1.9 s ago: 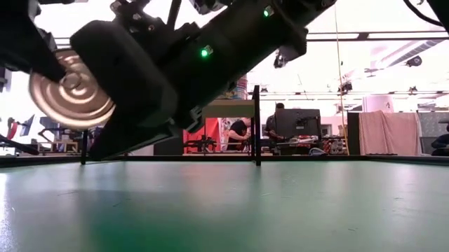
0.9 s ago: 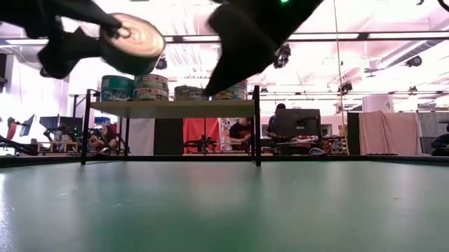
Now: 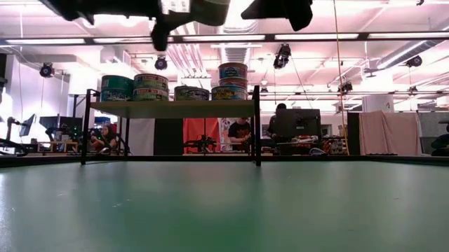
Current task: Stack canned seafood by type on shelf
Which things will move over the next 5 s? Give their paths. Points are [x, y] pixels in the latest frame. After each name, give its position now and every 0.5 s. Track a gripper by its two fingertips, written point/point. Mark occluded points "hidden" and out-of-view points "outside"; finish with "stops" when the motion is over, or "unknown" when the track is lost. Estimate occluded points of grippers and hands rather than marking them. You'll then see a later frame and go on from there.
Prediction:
orange and blue tuna can: [210, 8] [227, 9] [219, 13] [216, 7] [217, 7] [220, 8] [231, 8] [241, 7] [251, 6] [259, 13] [266, 27]
robot's left gripper: [200, 12]/outside [221, 16]/outside [211, 18]/outside [212, 13]/outside [213, 12]/outside [213, 14]/outside [226, 16]/outside [232, 16]/outside [232, 11]/outside [233, 12]/outside [226, 4]/outside
robot's right gripper: [242, 19]/[242, 19] [254, 16]/[254, 15] outside outside/[258, 8] outside/[251, 20] outside/[245, 20] outside/[240, 20] outside/[239, 14] outside/[249, 10] outside/[260, 16] [269, 12]/[274, 30]

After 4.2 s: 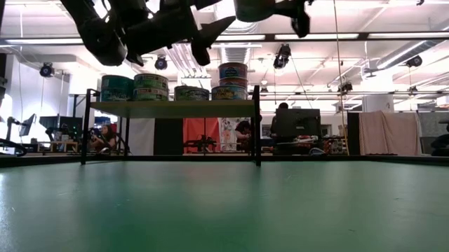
orange and blue tuna can: [255, 6] [262, 19] [268, 32] [267, 34] [262, 28] [260, 24] [260, 25] [260, 25] [261, 22] [241, 24] [230, 20]
robot's left gripper: [233, 14]/outside [232, 5]/outside [220, 16]/[225, 22] [215, 3]/[221, 23] [226, 7]/[229, 33] [225, 1]/[229, 26] [224, 3]/[228, 38] [227, 9]/[228, 49] [237, 2]/[236, 44] outside/[236, 40] [231, 19]/[230, 40]
robot's right gripper: outside/[256, 9] outside/[262, 17] [272, 18]/[277, 36] [266, 14]/[266, 35] [260, 20]/[258, 40] [259, 19]/[258, 40] [259, 20]/[258, 41] [260, 23]/[260, 44] [260, 20]/[259, 41] [242, 19]/[242, 41] [231, 17]/[231, 39]

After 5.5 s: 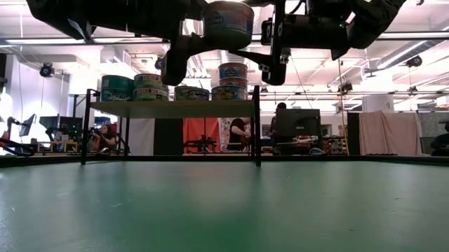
orange and blue tuna can: [228, 25] [225, 20] [219, 20] [213, 24] [207, 29] [208, 31] [218, 30] [219, 30] [220, 32] [228, 35] [239, 27]
robot's left gripper: [228, 24]/[227, 43] [224, 9]/[227, 27] [216, 17]/[218, 34] [213, 26]/[216, 40] [201, 37]/[199, 44] [216, 38]/[216, 47] [221, 37]/[221, 46] [221, 35]/[222, 44] [221, 35]/[222, 44] [217, 41]/[220, 53] [205, 52]/[211, 68]
robot's right gripper: [231, 7]/[229, 48] [231, 6]/[229, 46] outside/[237, 36] outside/[249, 33] [262, 14]/[254, 23] outside/[249, 5] [238, 22]/[234, 16] [224, 31]/[219, 25] [222, 31]/[218, 26] [229, 32]/[225, 28] [247, 35]/[243, 29]

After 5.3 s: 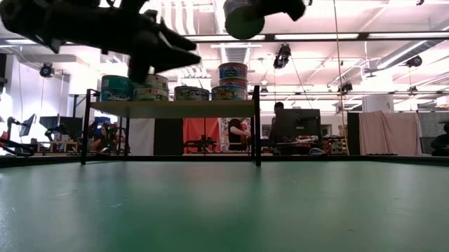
orange and blue tuna can: [244, 17] [239, 29] [237, 37] [234, 45] [233, 48] [233, 50] stops
robot's left gripper: [198, 48]/[202, 61] [166, 30]/[169, 32] [155, 40]/[164, 45] [152, 43]/[162, 49] stops
robot's right gripper: [244, 21]/[242, 12] [238, 32]/[237, 24] [230, 41]/[230, 33] [232, 49]/[231, 41] [235, 53]/[233, 44] [233, 54]/[231, 45] [233, 60]/[231, 52] [234, 63]/[232, 52] [235, 63]/[233, 50] [236, 62]/[235, 48] [240, 61]/[240, 48]

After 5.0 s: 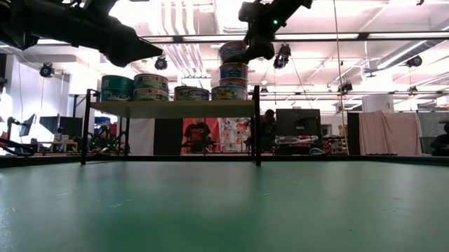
robot's left gripper: [152, 44]/[161, 51] [152, 44]/[161, 51] [152, 45]/[161, 51] [152, 45]/[161, 51] [152, 44]/[161, 51] [152, 44]/[161, 51] [152, 45]/[162, 51] [152, 45]/[161, 51] [152, 48]/[162, 51] [166, 48]/[166, 39] [138, 9]/outside
robot's right gripper: [240, 61]/[240, 48] [241, 62]/[241, 49] [246, 64]/[245, 51] [245, 66]/[244, 53] [245, 62]/[245, 50] [245, 63]/[246, 50] [244, 65]/[250, 56] [250, 68]/[256, 60] [254, 53]/[258, 57] [248, 18]/[239, 29] [283, 18]/[270, 28]

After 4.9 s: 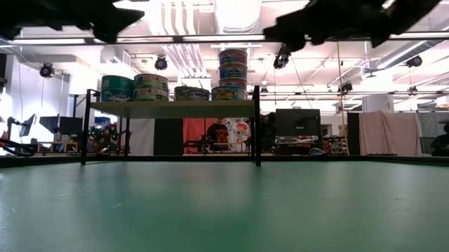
robot's left gripper: [147, 14]/outside [118, 8]/outside [108, 23]/[92, 9] [112, 49]/[98, 41] [113, 54]/[98, 48] [115, 58]/[100, 54] [116, 62]/[101, 59] [116, 65]/[101, 62] [117, 69]/[101, 67] stops
robot's right gripper: [272, 25]/[261, 35] [325, 2]/[305, 15] [368, 3]/[341, 16] outside [415, 15]/[373, 18] [389, 30]/[356, 36] [391, 34]/[355, 41] [392, 43]/[356, 54] [412, 39]/[366, 55] [411, 65]/[363, 86] [414, 90]/[363, 99]

